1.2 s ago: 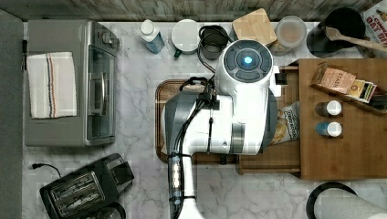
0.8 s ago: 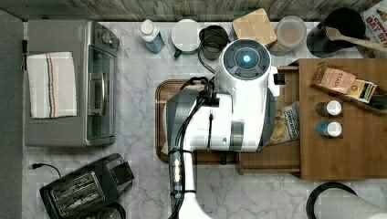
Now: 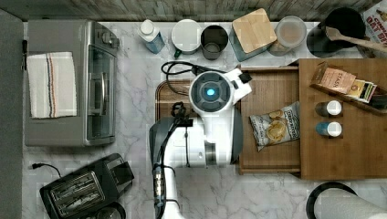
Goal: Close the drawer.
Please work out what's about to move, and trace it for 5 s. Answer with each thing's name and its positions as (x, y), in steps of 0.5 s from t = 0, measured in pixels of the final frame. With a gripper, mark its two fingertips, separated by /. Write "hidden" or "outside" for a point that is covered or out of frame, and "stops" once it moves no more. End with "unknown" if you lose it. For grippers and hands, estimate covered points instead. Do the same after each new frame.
wooden drawer with black handle: (269, 120) (269, 120) (269, 120) (271, 120) (282, 120) (298, 120) (318, 120) (324, 120) stops
bag of potato chips: (276, 126) (276, 126) (276, 126) (278, 126) (288, 126) hidden hidden hidden hidden hidden hidden
gripper: (215, 104)/(210, 103) (203, 105)/(198, 105) (202, 108)/(198, 108) (215, 117)/(211, 117) (230, 118)/(225, 119) (241, 118)/(236, 119) (270, 117)/(265, 118) (278, 116)/(273, 117) stops

